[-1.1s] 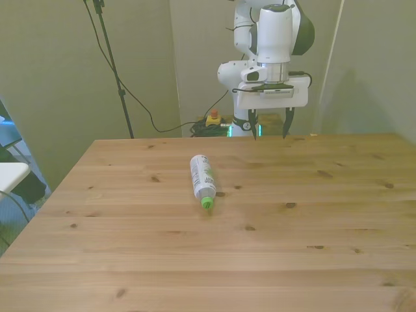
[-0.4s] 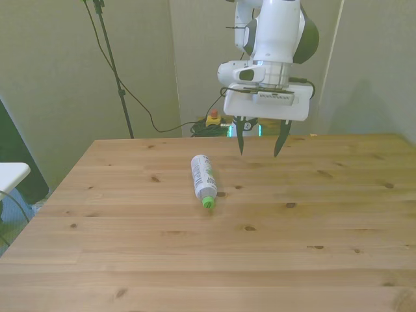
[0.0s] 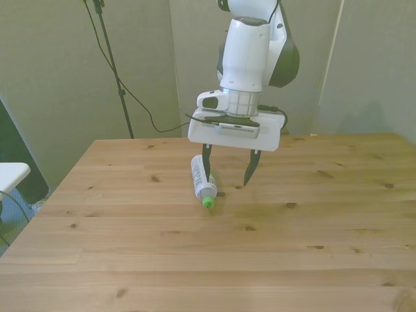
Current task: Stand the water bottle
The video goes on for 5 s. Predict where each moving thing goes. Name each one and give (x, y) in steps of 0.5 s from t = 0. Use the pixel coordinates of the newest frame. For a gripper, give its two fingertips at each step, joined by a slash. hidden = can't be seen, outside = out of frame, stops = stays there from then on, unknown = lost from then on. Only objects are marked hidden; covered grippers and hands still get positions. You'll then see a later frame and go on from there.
clear water bottle with green cap: (204, 179) (204, 179) (204, 179) (204, 180) (203, 178) (203, 175) (202, 171) (196, 193) (187, 234) (183, 262) (188, 274)
gripper: (214, 176)/(247, 180) (196, 188)/(227, 193) (190, 196)/(220, 202) (189, 201)/(216, 205) (198, 202)/(211, 204) (202, 203)/(210, 206) (179, 164)/(187, 169) (161, 177)/(168, 184) (154, 207)/(160, 217) (163, 239)/(170, 251) (172, 253)/(179, 266)

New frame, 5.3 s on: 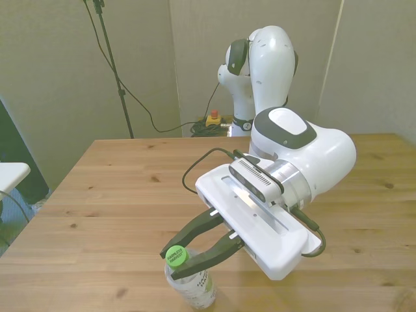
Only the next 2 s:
clear water bottle with green cap: (191, 280) (188, 276) (181, 274) stops
gripper: (173, 255)/(180, 267) (171, 250)/(180, 266) (171, 235)/(193, 270) (195, 198)/(226, 231) (216, 135)/(251, 154)

